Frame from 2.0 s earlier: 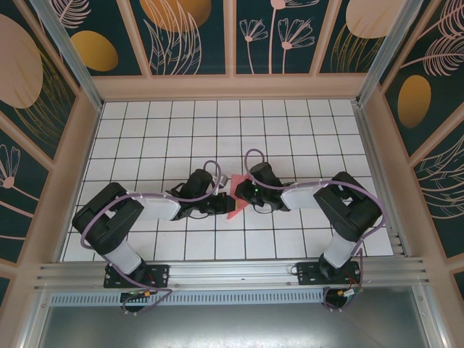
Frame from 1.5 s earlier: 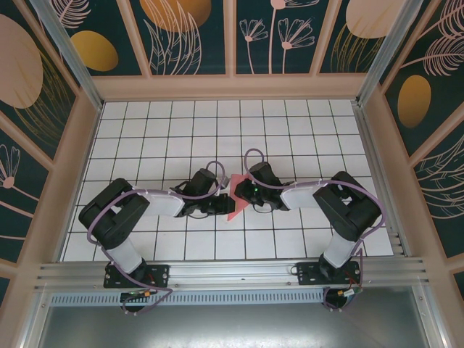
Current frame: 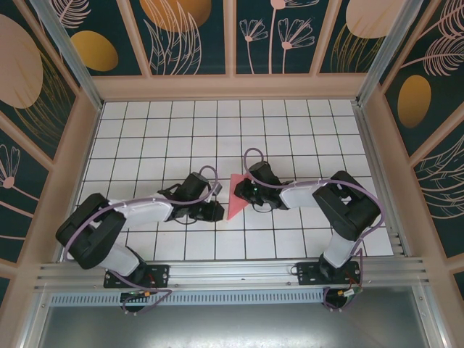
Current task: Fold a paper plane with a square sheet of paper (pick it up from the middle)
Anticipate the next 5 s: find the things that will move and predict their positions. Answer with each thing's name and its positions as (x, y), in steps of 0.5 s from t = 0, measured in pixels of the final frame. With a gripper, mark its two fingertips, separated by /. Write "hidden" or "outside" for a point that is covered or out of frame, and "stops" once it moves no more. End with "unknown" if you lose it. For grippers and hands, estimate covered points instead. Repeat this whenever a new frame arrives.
robot's left gripper: (221, 215)/(223, 216) (234, 210)/(237, 210) (233, 212)/(236, 212) (231, 215)/(234, 215) (228, 219)/(230, 219) (224, 210)/(226, 210) (233, 207)/(236, 206) (231, 210)/(232, 210) stops
robot's right gripper: (237, 191)/(241, 193) (237, 191)/(240, 193) (237, 191)/(240, 193) (237, 191)/(240, 193) (237, 191)/(240, 193) (236, 191)/(240, 193) (236, 191)/(240, 193) (236, 190)/(240, 193) (233, 184)/(234, 184) (232, 197)/(232, 197) (232, 195)/(233, 195)

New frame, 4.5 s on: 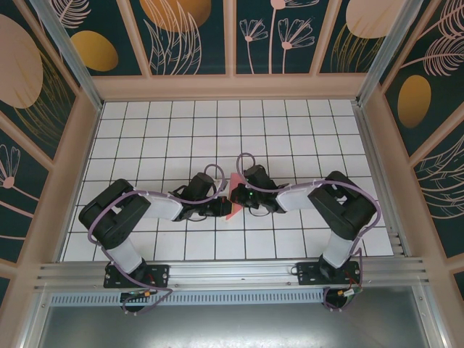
pink folded paper: (239, 193) (239, 193) (239, 192) (249, 178) (239, 193) (232, 200) stops
robot's left gripper: (231, 210)/(231, 210) (231, 210)/(231, 210) (231, 210)/(231, 210) (230, 210)/(231, 210) (223, 200)/(224, 200) (228, 210)/(230, 210) (227, 212)/(227, 212) stops
robot's right gripper: (232, 197)/(232, 197) (232, 195)/(233, 195) (236, 187)/(237, 187) (246, 172)/(248, 173) (236, 187)/(238, 188) (230, 196)/(232, 197) (231, 195)/(233, 196) (244, 183)/(246, 184) (243, 176)/(245, 177) (232, 190)/(234, 190) (247, 177)/(248, 178)

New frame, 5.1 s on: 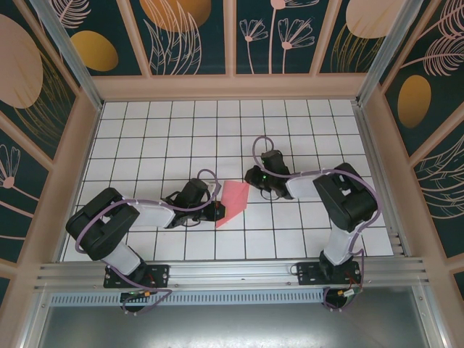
robot's left gripper: (224, 213)/(224, 213) (224, 213)/(225, 213) (224, 213)/(225, 213) (224, 213)/(224, 213) (224, 213)/(224, 213) (219, 211)/(220, 211) (229, 208)/(232, 208) (222, 221)/(224, 221) (216, 227)/(218, 227) (210, 227)/(211, 227) (206, 213)/(211, 213)
robot's right gripper: (247, 176)/(248, 177) (229, 181)/(231, 181) (242, 186)/(243, 187) (247, 177)/(249, 179) (231, 189)/(232, 189) (232, 192)/(234, 193) (232, 192)/(233, 192) (232, 192)/(233, 192) (232, 192)/(234, 193) (232, 192)/(233, 192) (227, 196)/(230, 195)

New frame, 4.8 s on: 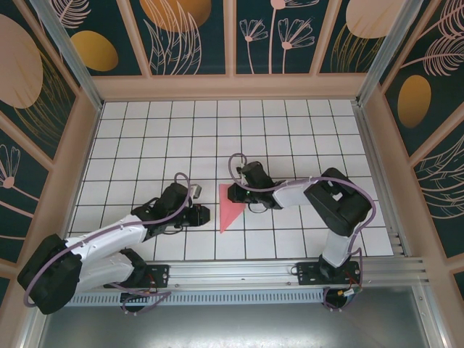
robot's left gripper: (207, 215)/(210, 215) (210, 205)/(218, 205) (215, 202)/(224, 202) (216, 203)/(225, 203) (217, 204)/(224, 204) stops
robot's right gripper: (229, 194)/(231, 194) (232, 188)/(238, 188) (244, 198)/(251, 201) (242, 200)/(249, 204) (239, 200)/(246, 204) (237, 199)/(244, 204) (232, 196)/(240, 201) (230, 194)/(238, 200) (231, 196)/(238, 201) (227, 190)/(234, 195) (228, 192)/(233, 195)

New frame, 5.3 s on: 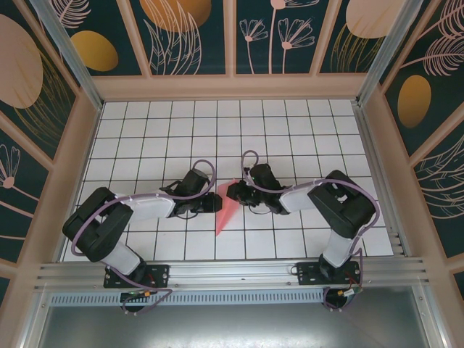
pink folded paper: (227, 204) (240, 193) (245, 187) (225, 194) stops
robot's left gripper: (216, 205)/(221, 205) (204, 189)/(213, 188) (176, 185)/(190, 182) (163, 187)/(179, 182) (167, 193)/(187, 190) (168, 193)/(191, 191) (174, 203)/(195, 200) (178, 202)/(199, 200) (187, 195)/(207, 192) (194, 199)/(209, 192) (195, 197)/(209, 188)
robot's right gripper: (226, 193)/(229, 195) (235, 175)/(236, 175) (256, 169)/(257, 169) (206, 190)/(222, 185) (232, 194)/(252, 195) (251, 191)/(261, 195) (236, 193)/(242, 196) (227, 167)/(234, 172) (232, 171)/(239, 175) (241, 192)/(244, 194) (228, 195)/(230, 196)

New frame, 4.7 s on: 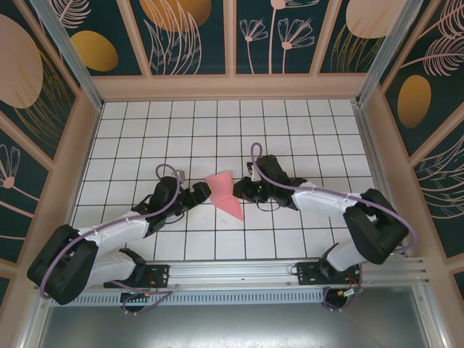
robot's left gripper: (195, 198)/(209, 189) (198, 194)/(212, 186) (205, 194)/(220, 186) (210, 195)/(222, 188) (218, 191)/(224, 187) (222, 184)/(222, 184) (221, 183)/(221, 183) (221, 183)/(221, 183) (221, 184)/(221, 184) (209, 184)/(219, 177) (187, 185)/(199, 176)
robot's right gripper: (233, 192)/(235, 193) (228, 196)/(230, 197) (233, 202)/(236, 203) (234, 201)/(236, 202) (234, 200)/(236, 202) (238, 194)/(244, 196) (228, 205)/(239, 200) (232, 205)/(239, 200) (233, 204)/(237, 202) (234, 207)/(235, 207) (233, 208)/(233, 208)

